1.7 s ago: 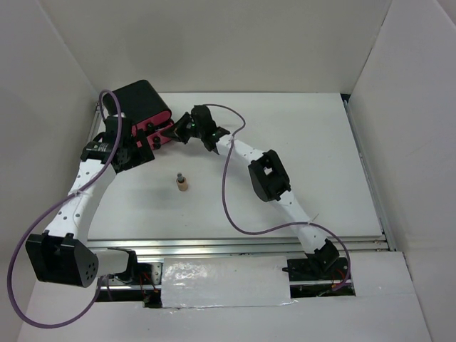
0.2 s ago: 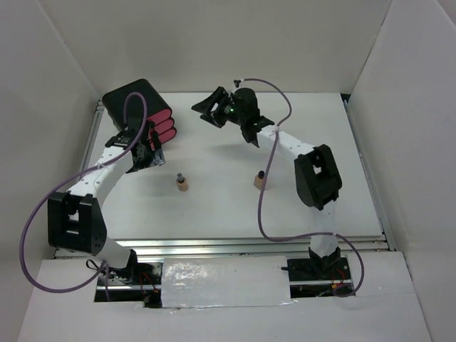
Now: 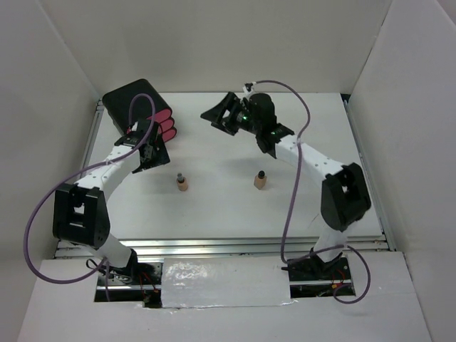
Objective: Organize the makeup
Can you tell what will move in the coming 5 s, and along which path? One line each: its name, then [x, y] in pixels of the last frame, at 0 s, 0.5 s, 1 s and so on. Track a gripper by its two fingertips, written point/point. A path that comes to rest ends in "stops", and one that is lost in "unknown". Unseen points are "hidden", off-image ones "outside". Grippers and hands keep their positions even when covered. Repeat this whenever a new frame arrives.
robot's left gripper: [142, 169]/[163, 163] [149, 161]/[167, 151] [156, 154]/[174, 144] [154, 147]/[170, 135] [153, 147]/[164, 138] [153, 147]/[160, 141] [152, 148]/[160, 141] [156, 146]/[159, 143] [156, 150]/[166, 141] [155, 143]/[173, 139] [145, 146]/[159, 151]
robot's right gripper: [202, 115]/[212, 123] [223, 146]/[232, 150] [223, 174]/[231, 171] [227, 178]/[236, 174] [230, 176]/[240, 171] [233, 172]/[244, 165] [238, 169]/[249, 161] [240, 166]/[252, 158] [242, 164]/[255, 155] [246, 165]/[261, 154] [253, 176]/[266, 163]

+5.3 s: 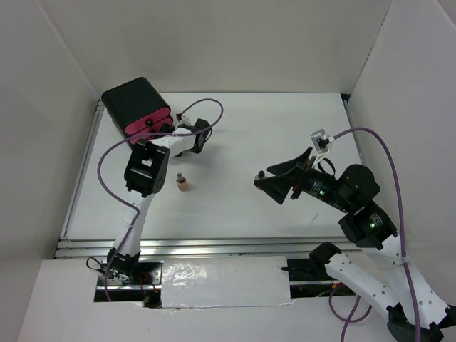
robot's left gripper: [148, 146]/[161, 151] [151, 145]/[162, 150] [150, 144]/[157, 146] [155, 143]/[161, 146] [175, 147]/[180, 149] [179, 146]/[191, 151] [174, 135]/[197, 133] [159, 167]/[183, 157] [151, 173]/[177, 165] [154, 175]/[180, 169] [159, 172]/[185, 167]
robot's right gripper: [255, 178]/[268, 167] [261, 181]/[273, 169] [261, 182]/[273, 170] [258, 179]/[271, 169] [261, 178]/[274, 166] [261, 176]/[275, 164] [259, 173]/[274, 162] [243, 178]/[260, 172] [249, 169]/[272, 170] [250, 175]/[269, 175] [255, 179]/[266, 180]

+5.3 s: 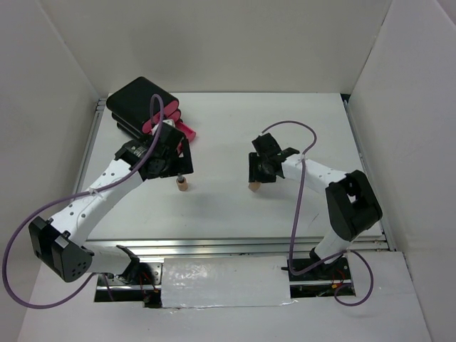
square foundation bottle with black cap: [256, 183] [242, 177] [232, 173] [233, 172] [234, 171] [234, 171] [234, 169] [222, 154] hidden hidden hidden
robot's left gripper: [163, 173]/[188, 170] [183, 167]/[206, 168] [205, 165]/[219, 177] [216, 165]/[227, 179] [225, 166]/[233, 180] [232, 173]/[234, 181] [233, 174]/[234, 180] [221, 163]/[225, 169] [187, 136]/[195, 140] [170, 134]/[178, 139] [169, 133]/[177, 137]
robot's right gripper: [250, 181]/[262, 181] [237, 175]/[247, 176] [229, 166]/[234, 171] [229, 165]/[234, 171] [230, 166]/[234, 172] [230, 166]/[233, 170] [229, 166]/[234, 171] [256, 144]/[262, 156] [263, 139]/[270, 152] [259, 144]/[267, 155] [253, 149]/[260, 159]

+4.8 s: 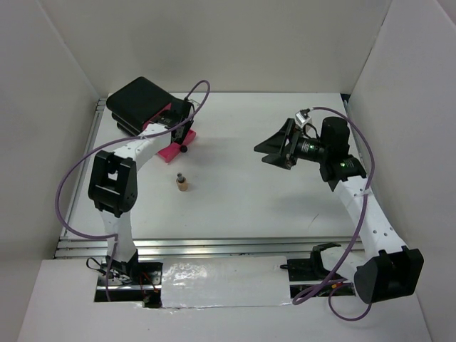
round foundation bottle with silver pump: [182, 182] [182, 182] [182, 182] [182, 182] [182, 182] [182, 182] [182, 183] [193, 181] [201, 179] [204, 174] [209, 170]
robot's left gripper: [169, 133]/[177, 138] [168, 136]/[176, 141] [164, 137]/[177, 143] [157, 115]/[181, 117] [131, 158]/[156, 148] [129, 172]/[156, 164] [128, 173]/[155, 167] [133, 177]/[159, 173] [174, 160]/[192, 168] [196, 161]/[207, 172] [205, 169]/[212, 178]
robot's right gripper: [255, 148]/[262, 158] [253, 149]/[260, 159] [253, 149]/[260, 159] [245, 152]/[258, 160] [196, 187]/[216, 179] [176, 178]/[190, 172] [174, 182]/[183, 177] [184, 183]/[189, 181] [205, 163]/[210, 164] [206, 164]/[209, 166] [210, 161]/[213, 163]

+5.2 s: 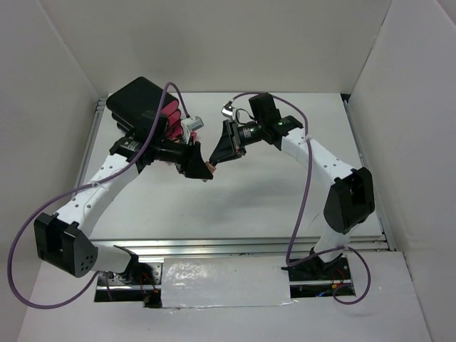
round foundation bottle with silver pump: [209, 169] hidden hidden hidden hidden hidden hidden hidden [165, 145] stops
robot's left gripper: [209, 171]/[213, 177] [201, 157]/[208, 162] [170, 141]/[180, 146] [166, 139]/[175, 144] [165, 135]/[174, 141] [161, 135]/[170, 140] [157, 133]/[169, 141] [158, 134]/[168, 138] [156, 147]/[167, 145] [158, 147]/[168, 143] [157, 135]/[164, 132]
robot's right gripper: [210, 160]/[212, 162] [228, 150]/[236, 161] [251, 149]/[260, 162] [249, 153]/[259, 165] [247, 155]/[257, 166] [246, 156]/[256, 167] [245, 156]/[255, 167] stops

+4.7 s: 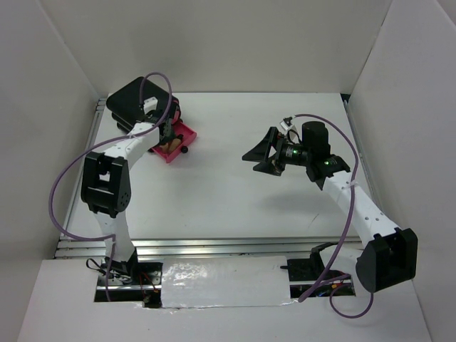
round foundation bottle with silver pump: [165, 145] [163, 144] [163, 145] [164, 146] [166, 145] [172, 140] [177, 136] [172, 142] [172, 142] [172, 142] hidden
robot's left gripper: [157, 142]/[166, 138] [159, 133]/[163, 131] [155, 141]/[165, 136] [158, 141]/[162, 138] [160, 139]/[165, 137] [168, 127]/[173, 125] [173, 130]/[177, 128] [165, 139]/[170, 137] [166, 140]/[171, 137] [166, 143]/[171, 140] [161, 154]/[170, 148]

